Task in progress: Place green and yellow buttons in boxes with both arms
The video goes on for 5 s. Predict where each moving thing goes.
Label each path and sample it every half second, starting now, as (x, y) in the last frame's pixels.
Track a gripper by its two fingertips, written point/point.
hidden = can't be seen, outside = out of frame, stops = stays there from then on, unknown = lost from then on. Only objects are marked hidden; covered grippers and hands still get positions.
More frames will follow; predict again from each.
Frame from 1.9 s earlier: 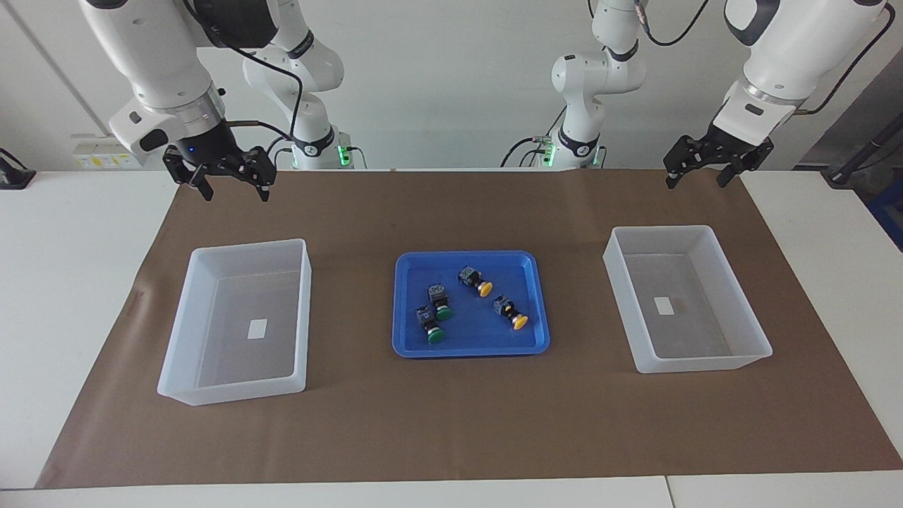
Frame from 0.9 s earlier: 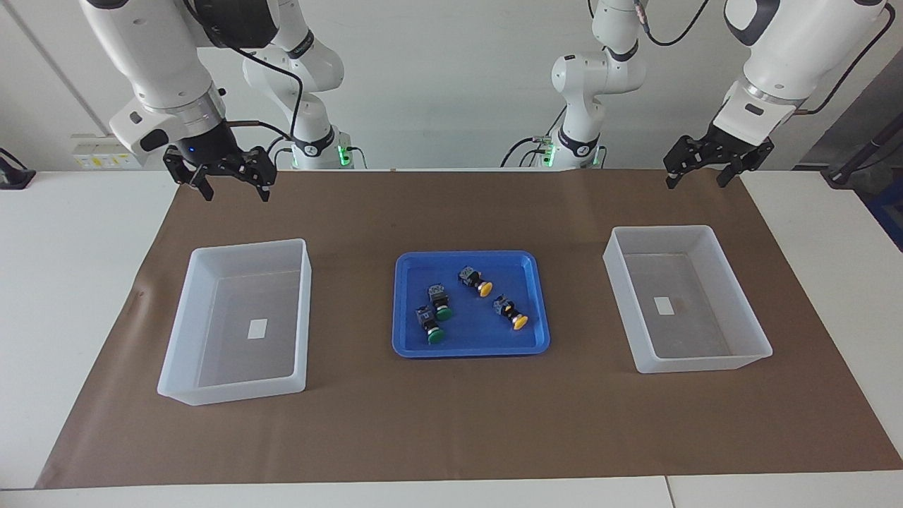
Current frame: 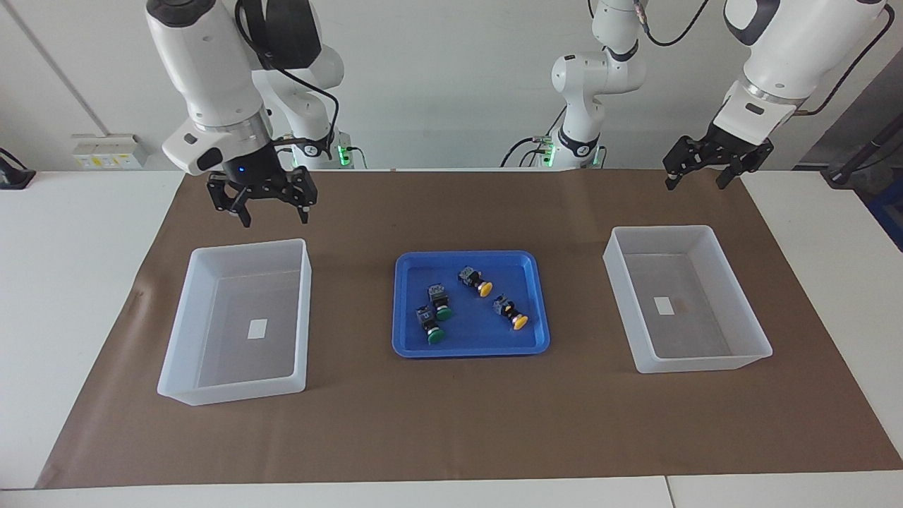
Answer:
green button: (429, 325) (429, 325) (429, 325) (429, 325) (429, 325) (422, 319) (361, 316) (269, 323) (225, 334) (226, 346) (227, 360)
robot's left gripper: (673, 186)/(720, 184) (671, 187)/(718, 185) (670, 187)/(717, 185) (670, 187)/(717, 186) (670, 187)/(717, 186) (670, 187)/(716, 185) (633, 209)/(674, 199) (558, 261)/(588, 240) (516, 298)/(541, 274) (500, 317)/(523, 293) (495, 316)/(520, 292)
robot's right gripper: (307, 264)/(357, 257) (357, 309)/(402, 298) (402, 325)/(442, 312) (410, 331)/(442, 321) (415, 332)/(435, 325) (421, 327)/(435, 323) (340, 318)/(357, 316) (265, 326)/(282, 326) (224, 337)/(240, 336) (227, 359)/(242, 359) (221, 361)/(247, 361)

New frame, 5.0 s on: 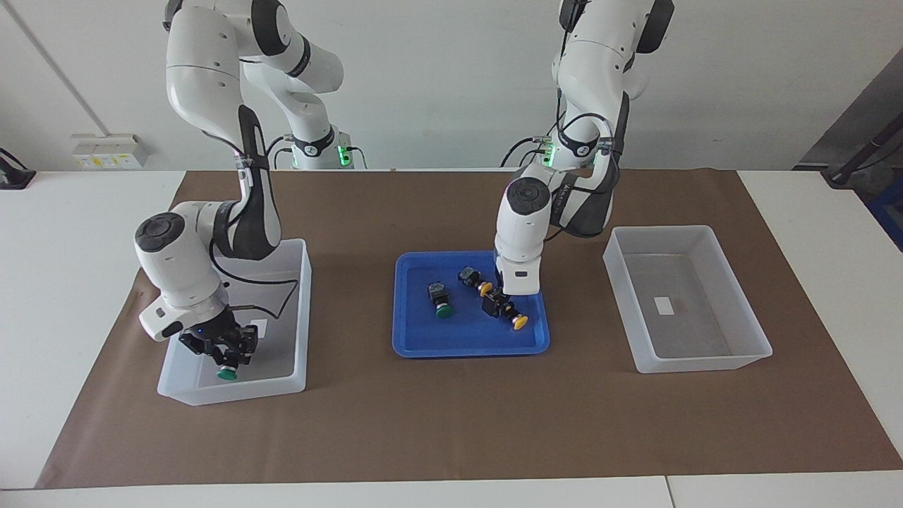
green button: (440, 301) (440, 301) (440, 301) (440, 301) (440, 301) (440, 301) (440, 301) (435, 300) (390, 301) (298, 319) (259, 339)
yellow button: (511, 313) (511, 313) (512, 312) (523, 305) (586, 282) (670, 273) (670, 277) (668, 282) (655, 289) stops
robot's left gripper: (496, 316)/(520, 292) (496, 316)/(518, 295) (501, 315)/(515, 302) (509, 311)/(518, 302) (574, 277)/(584, 269) (666, 270)/(677, 264) (667, 279)/(677, 275) (656, 282)/(669, 276) (659, 277)/(691, 265) (585, 276)/(614, 259) (491, 290)/(515, 266)
robot's right gripper: (221, 362)/(246, 361) (206, 347)/(253, 345) (264, 310)/(311, 307) (321, 300)/(367, 293) (371, 292)/(414, 281) (410, 303)/(449, 290) (418, 306)/(453, 293) (431, 302)/(446, 297) (377, 301)/(397, 298) (288, 317)/(308, 317) (255, 337)/(274, 339)

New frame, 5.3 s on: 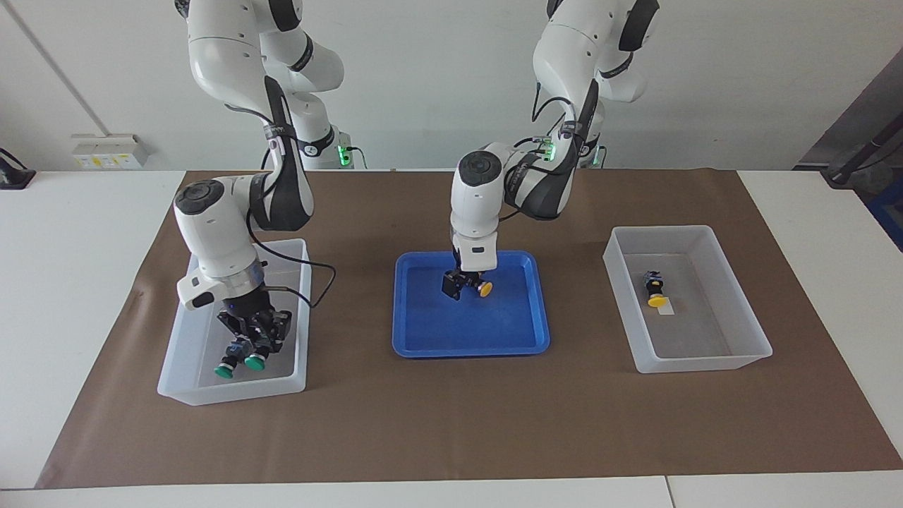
yellow button: (476, 281) (476, 281) (475, 281) (486, 288) (585, 289) (672, 296) (689, 304) (688, 314) stops
robot's left gripper: (455, 297)/(478, 273) (457, 295)/(479, 271) (458, 291)/(475, 273) (471, 294)/(482, 283) (585, 288)/(595, 277) (675, 296)/(687, 287) (669, 302)/(683, 296) (675, 314)/(691, 309) (678, 310)/(715, 301) (671, 265)/(714, 260) (673, 215)/(717, 210)
robot's right gripper: (261, 347)/(278, 349) (257, 348)/(274, 350) (254, 357)/(271, 360) (236, 354)/(271, 359) (224, 298)/(268, 302) (225, 232)/(273, 233) (208, 211)/(261, 210) (224, 211)/(277, 207) stops

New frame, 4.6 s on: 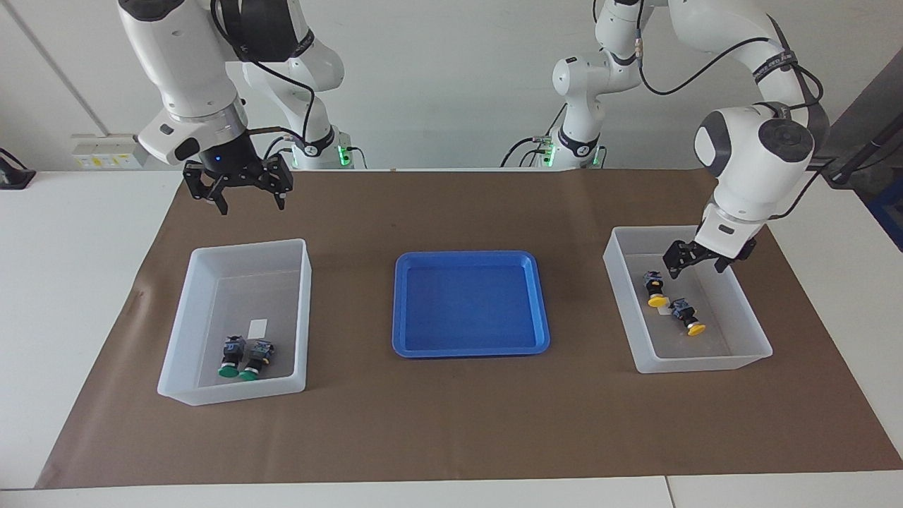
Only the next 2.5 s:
robot's left gripper: (668, 255)/(711, 250) (675, 204)/(720, 200) (674, 190)/(720, 187) (675, 180)/(721, 178) (678, 169)/(724, 167) (676, 169)/(723, 167)

